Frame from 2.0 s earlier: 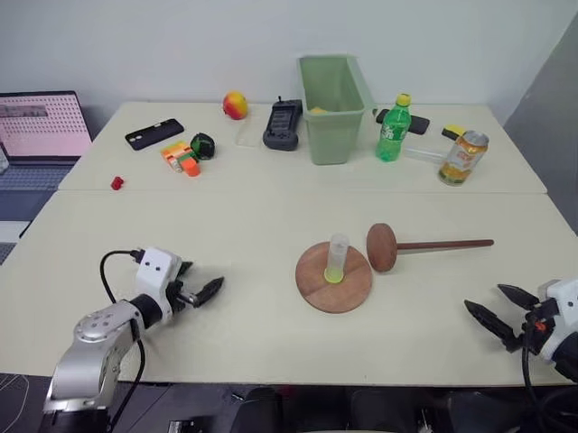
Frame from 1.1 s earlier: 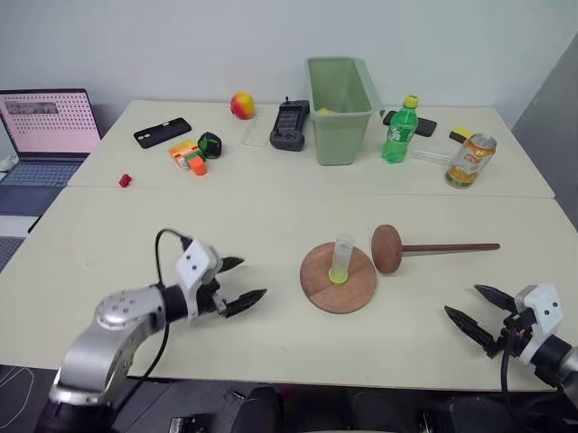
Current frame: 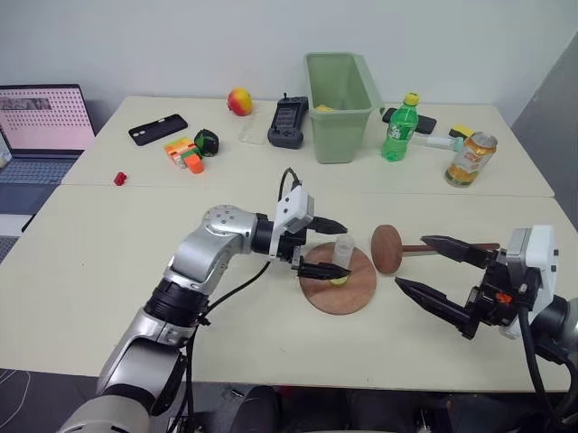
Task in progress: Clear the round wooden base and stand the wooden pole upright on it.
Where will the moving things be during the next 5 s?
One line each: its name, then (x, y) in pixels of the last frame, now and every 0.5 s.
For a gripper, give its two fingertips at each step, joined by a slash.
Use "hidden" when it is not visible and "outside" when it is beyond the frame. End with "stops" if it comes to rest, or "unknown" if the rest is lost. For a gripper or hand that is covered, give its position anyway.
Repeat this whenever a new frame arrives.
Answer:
clear tube with yellow-green cap: (341, 259) (341, 260) (272, 217) (202, 175) (177, 177) (173, 178) (170, 179) (166, 180) (161, 181) (162, 178) (164, 176)
left gripper: (348, 230)/(351, 272) (351, 237)/(358, 264) (270, 195)/(285, 211) (188, 153)/(213, 157) (164, 158)/(182, 160) (159, 162)/(186, 163) (144, 177)/(183, 179) (223, 200)/(247, 224) (319, 218)/(322, 267) (325, 210)/(331, 262) (332, 202)/(340, 256)
right gripper: (420, 238)/(395, 278) (422, 244)/(396, 285) (387, 219)/(364, 263) (353, 194)/(331, 240) (350, 197)/(329, 240) (357, 198)/(334, 239) (359, 202)/(336, 242) (395, 209)/(382, 249) (435, 214)/(434, 257) (434, 223)/(437, 255) (433, 232)/(439, 252)

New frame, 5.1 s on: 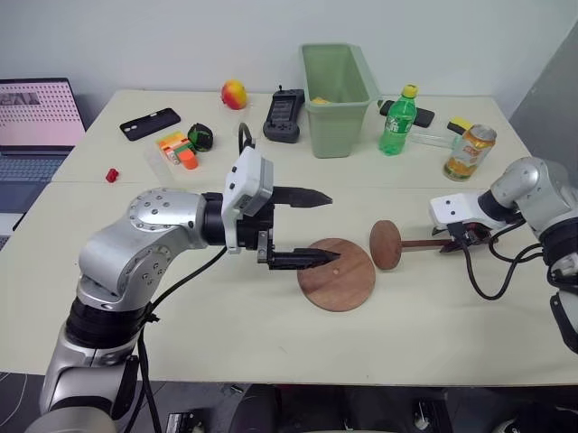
wooden pole with round disc: (424, 244) (395, 204) (358, 154) (338, 166) (336, 189) (341, 192) (347, 195) (341, 197) (340, 196) (339, 202) (341, 205)
left gripper: (333, 200)/(341, 255) (311, 212)/(323, 264) (277, 228)/(296, 276) (262, 249)/(285, 295) (260, 255)/(284, 303) (256, 253)/(280, 299) (253, 250)/(277, 294) (254, 250)/(278, 294) (255, 247)/(280, 290) stops
right gripper: (433, 234)/(440, 252) (397, 216)/(398, 227) (350, 191)/(348, 200) (326, 207)/(324, 216) (327, 225)/(324, 234) (331, 226)/(328, 235) (336, 228)/(332, 237) (332, 231)/(328, 239) (332, 229)/(328, 237) (331, 233)/(327, 242) (332, 235)/(328, 244)

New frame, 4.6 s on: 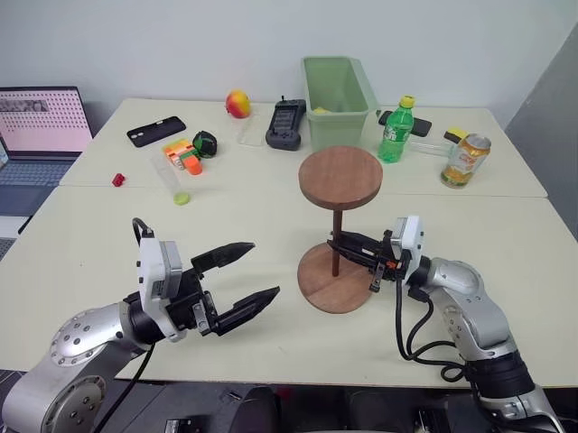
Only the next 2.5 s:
wooden pole with round disc: (339, 202) (341, 205) (344, 208) (346, 210) (354, 212) (358, 212)
right gripper: (331, 233)/(327, 242) (332, 235)/(328, 244) (333, 238)/(330, 246) (335, 239)/(330, 248) (333, 250)/(328, 265) (337, 248)/(324, 283)

